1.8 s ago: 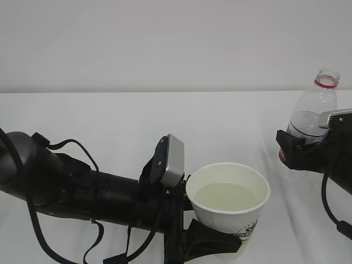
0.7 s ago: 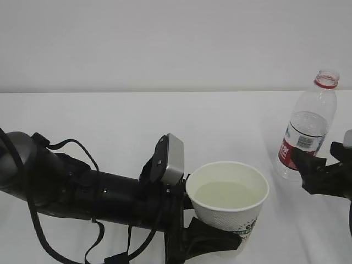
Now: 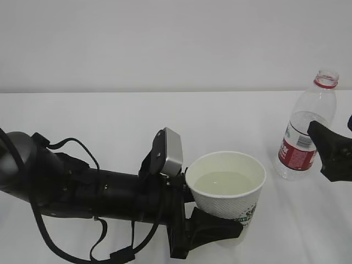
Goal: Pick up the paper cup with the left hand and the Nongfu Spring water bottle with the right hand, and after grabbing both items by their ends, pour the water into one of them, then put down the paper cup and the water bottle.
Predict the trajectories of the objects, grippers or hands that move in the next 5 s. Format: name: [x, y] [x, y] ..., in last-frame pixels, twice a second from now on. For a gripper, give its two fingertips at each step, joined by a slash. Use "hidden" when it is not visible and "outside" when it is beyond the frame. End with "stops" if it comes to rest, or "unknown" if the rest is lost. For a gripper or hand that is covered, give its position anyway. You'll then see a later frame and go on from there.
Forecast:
white paper cup: [225, 195] [223, 184] [217, 167] [199, 160] [181, 152] [162, 144] [134, 133] [106, 119] [92, 111] [83, 113] [76, 123]
robot's left gripper: [229, 198]/[238, 227] [227, 189]/[238, 214] [220, 173]/[234, 193] [194, 153]/[207, 168] [180, 146]/[192, 160] [166, 155]/[178, 169] [136, 140]/[149, 151] [107, 128]/[122, 136] [95, 121]/[111, 128] [84, 118]/[102, 123] [76, 135]/[94, 139]

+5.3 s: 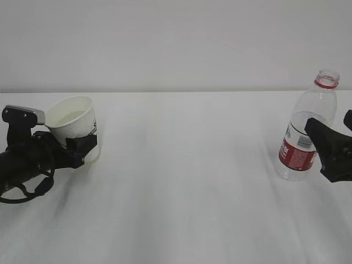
white paper cup: [74, 126] [74, 130] [74, 131] [74, 132] [74, 134] [73, 136] [71, 139] [73, 142] [78, 145] [81, 148] [82, 148]
robot's left gripper: [76, 135]/[94, 139] [75, 140]/[93, 144] [75, 140]/[93, 144] [73, 140]/[94, 145] [72, 139]/[95, 144] [71, 137]/[97, 143] [69, 145]/[94, 151] [72, 148]/[97, 155] [76, 149]/[100, 157] [77, 162]/[101, 171] [75, 164]/[99, 172]

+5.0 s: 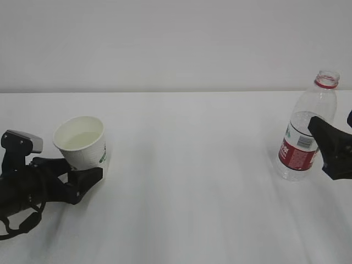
robot's left gripper: [75, 165]/[99, 174] [67, 168]/[92, 176] [52, 166]/[78, 174] [44, 149]/[70, 157] [36, 129]/[58, 135] [16, 106]/[40, 111] [3, 74]/[29, 77] outside/[2, 27] outside outside outside
robot's right gripper: [315, 125]/[348, 119] [315, 125]/[348, 119] [315, 125]/[348, 119] [315, 125]/[348, 119] [331, 82]/outside [340, 39]/outside outside outside outside stops

